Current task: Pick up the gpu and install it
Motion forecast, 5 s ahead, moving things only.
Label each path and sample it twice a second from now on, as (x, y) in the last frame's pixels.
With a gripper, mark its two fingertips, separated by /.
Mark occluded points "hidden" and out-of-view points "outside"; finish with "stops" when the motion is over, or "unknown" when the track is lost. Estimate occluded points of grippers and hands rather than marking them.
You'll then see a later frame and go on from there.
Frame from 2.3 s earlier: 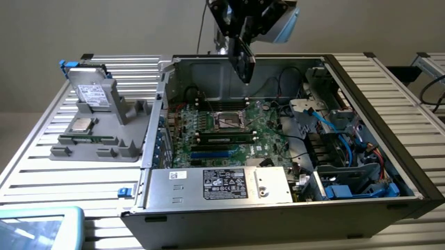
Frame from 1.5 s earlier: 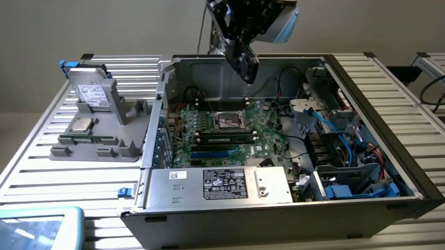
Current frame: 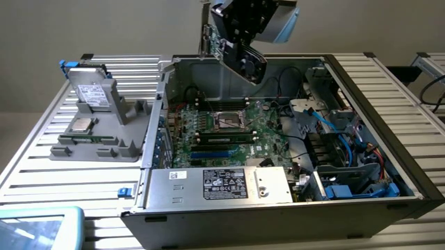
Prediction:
gripper: (240, 55)/(233, 58) (240, 56)/(234, 59) (241, 56)/(235, 60) (240, 57)/(236, 61) (240, 58)/(236, 62) (240, 59)/(237, 63) (240, 59)/(238, 64) stops

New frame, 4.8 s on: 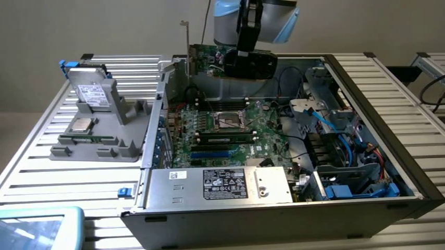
graphics card with black cooler: (232, 61) (232, 62) (233, 63) (232, 63) (232, 64) (232, 65) (231, 67) (230, 68) (229, 68) stops

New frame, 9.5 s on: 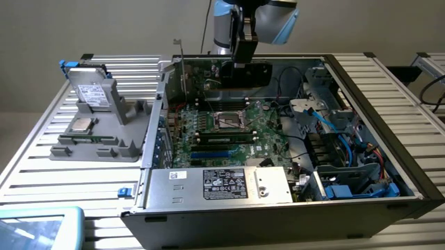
graphics card with black cooler: (226, 74) (226, 76) (226, 78) (225, 80) (225, 82) (223, 86) (222, 89) (222, 92) (221, 95) (220, 100) (219, 104)
gripper: (235, 72)/(236, 77) (235, 73)/(236, 78) (235, 74)/(236, 79) (235, 77)/(236, 82) (234, 81)/(235, 86) (232, 84)/(233, 89) (231, 87)/(232, 92) (230, 90)/(231, 96) (229, 93)/(230, 98) (228, 97)/(229, 102) (228, 102)/(229, 108)

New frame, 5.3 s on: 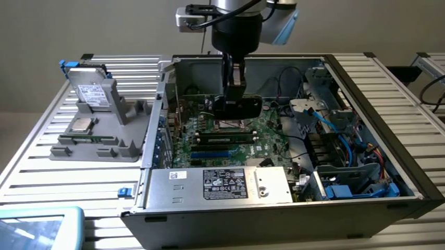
graphics card with black cooler: (219, 106) (218, 111) (217, 115) (216, 118) (216, 121) (215, 124) (214, 127) (214, 129) (213, 129) stops
gripper: (227, 105)/(228, 111) (226, 111)/(226, 116) (225, 115)/(226, 120) (225, 118)/(225, 124) (224, 121)/(224, 127) (224, 123)/(224, 129) (223, 126)/(224, 131) (222, 127)/(222, 133) (222, 127)/(222, 133) (221, 129)/(221, 135) (220, 131)/(220, 137)

